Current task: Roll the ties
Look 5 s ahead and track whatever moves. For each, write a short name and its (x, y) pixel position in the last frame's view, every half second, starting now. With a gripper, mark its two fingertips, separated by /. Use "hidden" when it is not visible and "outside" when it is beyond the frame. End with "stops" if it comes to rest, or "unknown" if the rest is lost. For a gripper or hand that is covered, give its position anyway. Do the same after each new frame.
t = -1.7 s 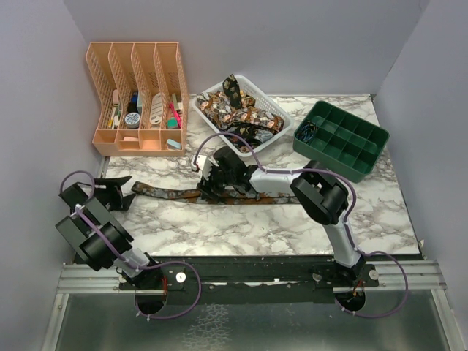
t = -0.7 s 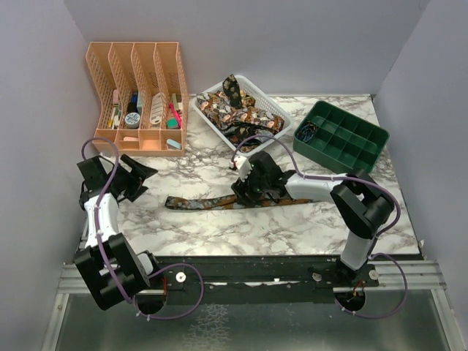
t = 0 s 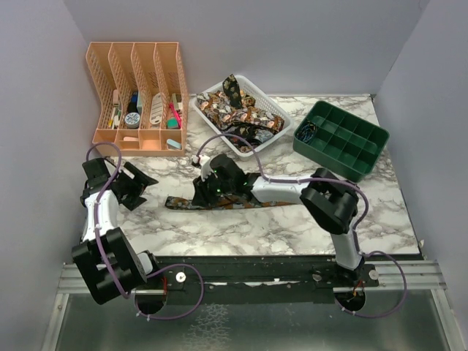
robot's left gripper: (146, 197)/(156, 181) (150, 203)/(160, 186) (152, 203)/(161, 188) (150, 199)/(159, 186) (158, 199)/(168, 187) (154, 188)/(169, 180) (150, 182)/(167, 181) (155, 187)/(172, 186) (157, 194)/(171, 192) (161, 195)/(164, 195) (159, 191)/(161, 192)
robot's right gripper: (192, 204)/(196, 200) (177, 204)/(180, 201) (164, 195)/(167, 191) (201, 175)/(209, 170) (249, 177)/(261, 173) (257, 174)/(269, 170) (260, 178)/(272, 173) (260, 179)/(273, 174) (260, 179)/(272, 173) (265, 178)/(278, 174) (310, 182)/(323, 186)

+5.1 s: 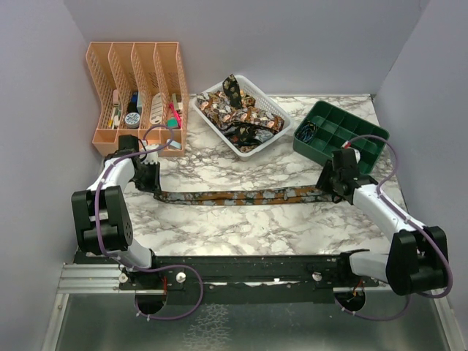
robot's left gripper: (159, 192)/(161, 192) (159, 191)/(161, 191) (158, 191)/(160, 191) (143, 186)/(163, 187) (146, 163)/(169, 158) (168, 188)/(182, 173) (161, 203)/(171, 181) (150, 206)/(163, 184) (146, 210)/(158, 188) stops
robot's right gripper: (318, 185)/(330, 189) (326, 185)/(334, 189) (333, 186)/(341, 191) (327, 167)/(341, 175) (313, 174)/(331, 184) (296, 171)/(311, 176) (235, 197)/(244, 180) (218, 205)/(219, 191) (218, 203)/(219, 193) (217, 203)/(217, 199) (218, 203)/(219, 194)

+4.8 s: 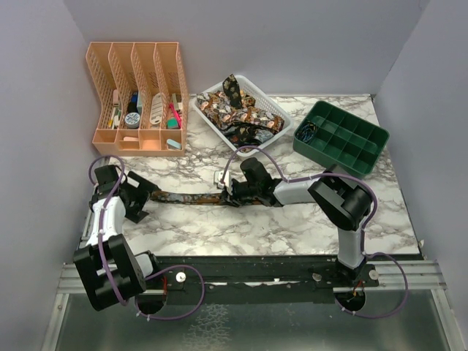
robot's left gripper: (148, 211)/(159, 189) (151, 209)/(162, 189) (145, 209)/(154, 188) (146, 207)/(154, 188) (149, 203)/(154, 191) (147, 202)/(153, 189) (144, 197)/(149, 187) (149, 196)/(154, 188) (151, 192)/(154, 189) (152, 195)/(158, 188) (153, 193)/(154, 192)
robot's right gripper: (218, 204)/(218, 198) (212, 194)/(219, 182) (199, 186)/(205, 184) (183, 191)/(187, 190) (166, 197)/(169, 196) (161, 197)/(163, 196) (162, 195)/(164, 194) stops

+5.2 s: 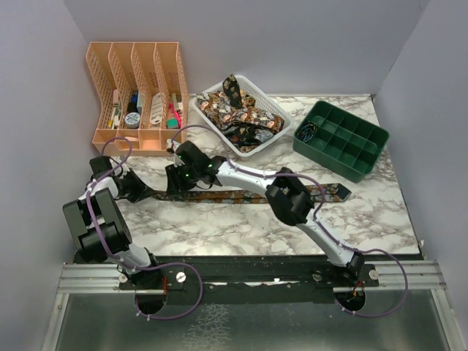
orange and grey floral tie: (255, 197) (255, 195) (255, 195) (262, 196) (263, 197) (263, 196) stops
robot's left gripper: (154, 191)/(155, 191) (155, 187)/(155, 187) (157, 187)/(157, 187) (164, 191)/(164, 191) (170, 190)/(170, 190) (165, 181)/(165, 181) (164, 185)/(164, 185) (163, 191)/(168, 186) (162, 192)/(170, 185) (166, 189)/(167, 188) (167, 181)/(167, 180)
robot's right gripper: (167, 194)/(175, 191) (264, 181)/(278, 182) (315, 171)/(330, 177) (311, 168)/(324, 173) (252, 193)/(260, 192) (195, 193)/(197, 192) (187, 193)/(189, 193) (187, 191)/(189, 191) (187, 191)/(189, 190) (186, 191)/(189, 190) (189, 186)/(194, 184)

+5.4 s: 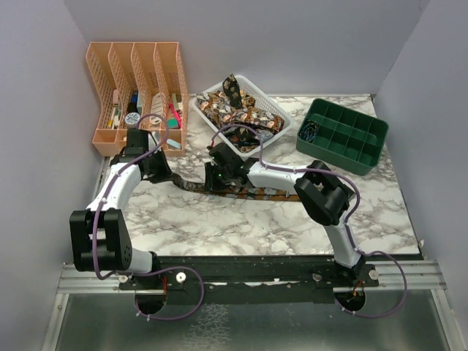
orange and grey floral tie: (267, 193) (274, 193) stops
robot's left gripper: (175, 177)/(175, 177) (195, 180)/(195, 180) (209, 185)/(210, 185) (210, 185)/(217, 183) (204, 175)/(216, 171) (179, 181)/(193, 172) (187, 183)/(199, 174) (188, 185)/(199, 177) stops
robot's right gripper: (205, 190)/(209, 189) (218, 180)/(223, 180) (230, 177)/(235, 177) (225, 179)/(234, 179) (223, 179)/(234, 180) (210, 181)/(219, 183) (211, 184)/(220, 185) (211, 185)/(218, 186) (210, 183)/(213, 184) (214, 184)/(215, 184) (216, 184)/(216, 184)

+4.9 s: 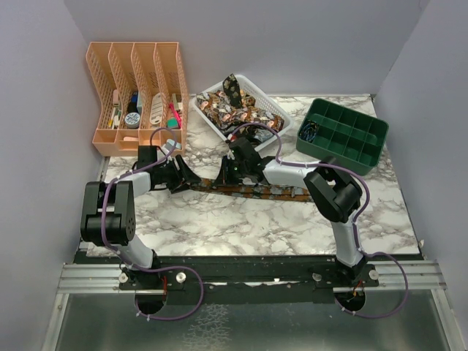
robot's left gripper: (191, 185)/(200, 179) (194, 187)/(200, 182) (195, 187)/(199, 183) (198, 186)/(199, 185) (194, 187)/(203, 181) (195, 185)/(203, 181) (202, 186)/(202, 186) (194, 196)/(194, 196) (190, 194)/(191, 194) (187, 196)/(193, 193) (181, 201)/(198, 192)
robot's right gripper: (216, 184)/(216, 184) (216, 185)/(216, 185) (217, 187)/(217, 187) (218, 187)/(221, 187) (221, 187)/(223, 187) (221, 188)/(224, 188) (221, 188)/(224, 188) (217, 189)/(226, 187) (208, 188)/(210, 188) (207, 195)/(208, 195) (207, 196)/(208, 195)

